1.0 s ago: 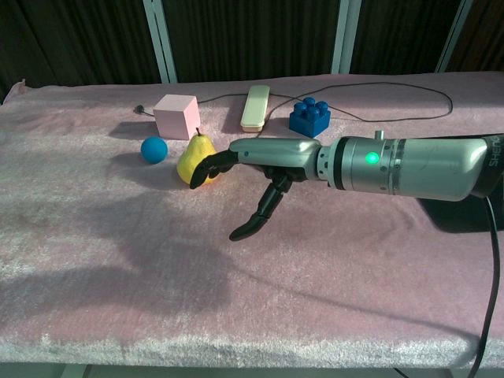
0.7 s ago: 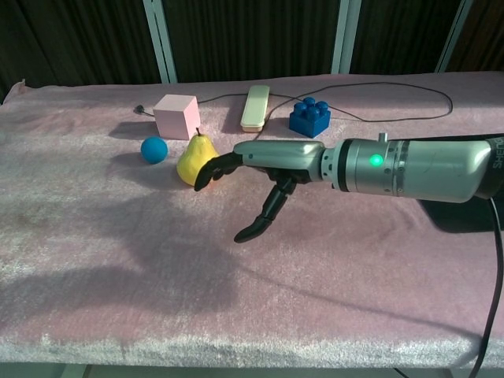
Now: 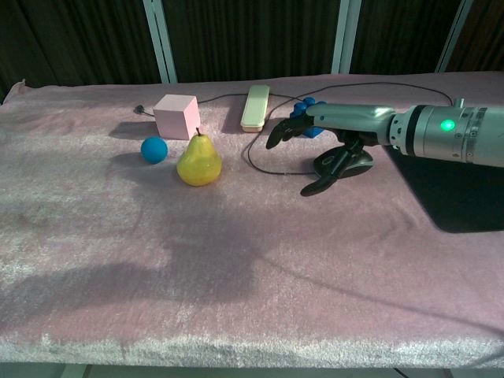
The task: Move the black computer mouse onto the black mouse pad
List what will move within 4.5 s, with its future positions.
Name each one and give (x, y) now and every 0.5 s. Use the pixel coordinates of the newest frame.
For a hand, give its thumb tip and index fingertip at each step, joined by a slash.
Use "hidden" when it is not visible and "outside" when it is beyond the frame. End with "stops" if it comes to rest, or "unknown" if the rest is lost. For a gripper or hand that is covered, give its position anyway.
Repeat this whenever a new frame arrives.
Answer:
black computer mouse: (343, 162) (343, 162) (343, 162) (343, 162) (343, 163) (363, 155) (405, 135) (486, 146) (492, 164) (485, 161)
robot hand: (302, 194)/(268, 147) (337, 170)/(310, 127) (349, 172)/(328, 133) (351, 176)/(336, 143) (349, 179)/(342, 150) (364, 169)/(364, 144) (408, 152)/(406, 124) (491, 163)/(495, 135) (502, 179)/(502, 152) (502, 150)/(480, 106)

